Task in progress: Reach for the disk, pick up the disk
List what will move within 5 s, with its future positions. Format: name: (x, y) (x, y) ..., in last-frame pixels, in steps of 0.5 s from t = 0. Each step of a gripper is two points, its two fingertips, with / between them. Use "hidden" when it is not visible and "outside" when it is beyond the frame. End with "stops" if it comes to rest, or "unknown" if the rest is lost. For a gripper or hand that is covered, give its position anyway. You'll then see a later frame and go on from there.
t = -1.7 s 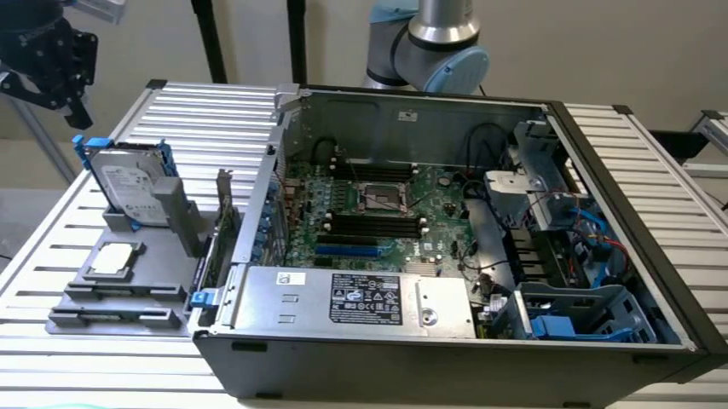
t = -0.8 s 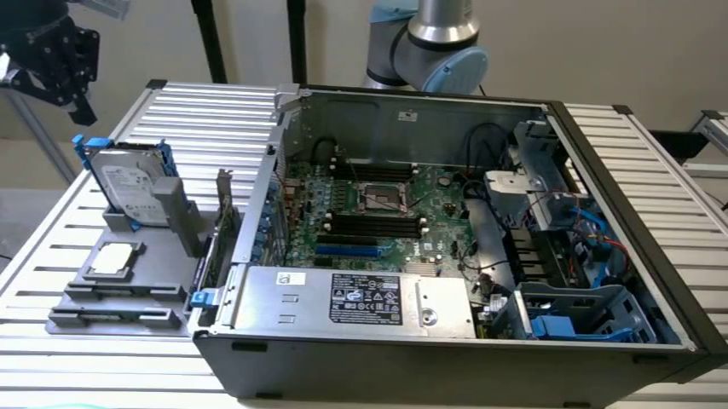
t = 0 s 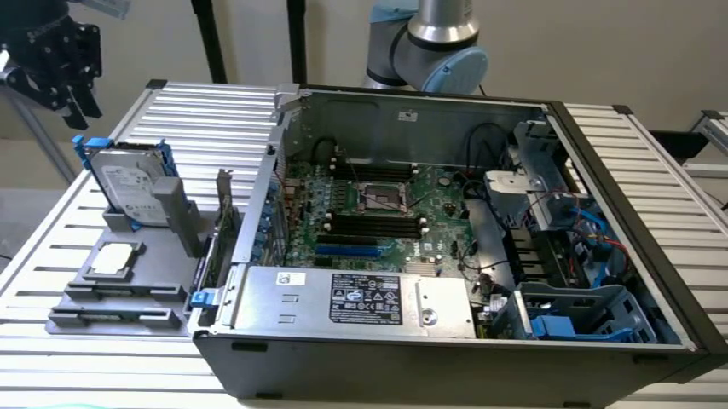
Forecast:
black two-finger gripper: (77, 127)/(94, 116) (77, 133)/(98, 117) (77, 139)/(101, 118) (77, 145)/(104, 120) (81, 152)/(106, 126) (85, 158)/(109, 132) (88, 163)/(110, 138) (89, 165)/(111, 139) stops

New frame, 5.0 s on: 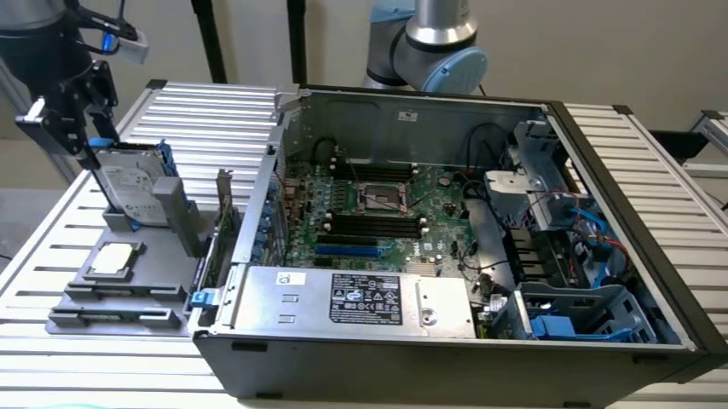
black two-finger gripper: (91, 169)/(111, 143) (92, 171)/(112, 145) (93, 172)/(113, 147) (94, 174)/(113, 150) (95, 175)/(114, 152) (96, 175)/(113, 154) (97, 176)/(113, 155) (99, 175)/(111, 158) stops

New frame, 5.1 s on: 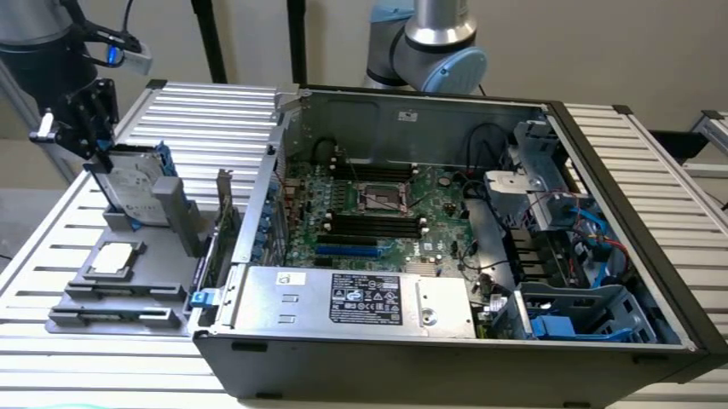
hard disk in blue caddy: (134, 185) (134, 185) (134, 185) (134, 184) (133, 181) (132, 179) (131, 176) (128, 168) (123, 155) (119, 142) (121, 128)
black two-finger gripper: (102, 173)/(109, 162) (102, 174)/(109, 164) (102, 174)/(109, 164) (101, 172)/(108, 162) (100, 169)/(106, 159) (98, 166)/(105, 155) (96, 163)/(103, 152) (91, 154)/(98, 143) (83, 140)/(91, 130) (76, 125)/(84, 115) (76, 108)/(84, 99)

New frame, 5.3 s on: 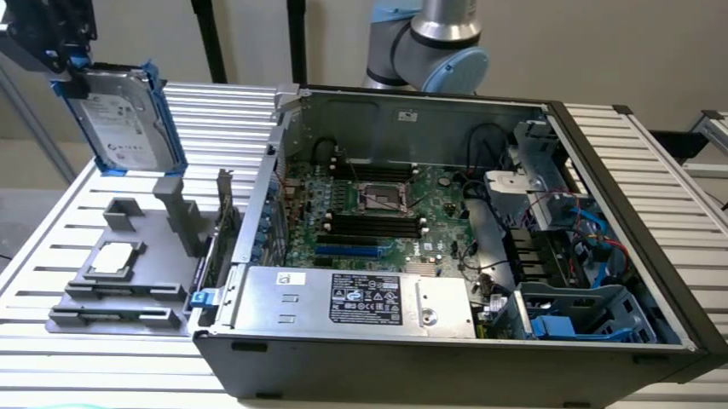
hard disk in blue caddy: (123, 119) (132, 105) (143, 88) (157, 68) (173, 52) (191, 36) (210, 21) (233, 10) (258, 6) (276, 6) (290, 8)
black two-finger gripper: (76, 98)/(84, 90) (85, 82)/(93, 74) (97, 63)/(104, 55) (112, 39)/(119, 33) (127, 18)/(134, 13) outside outside outside outside outside outside

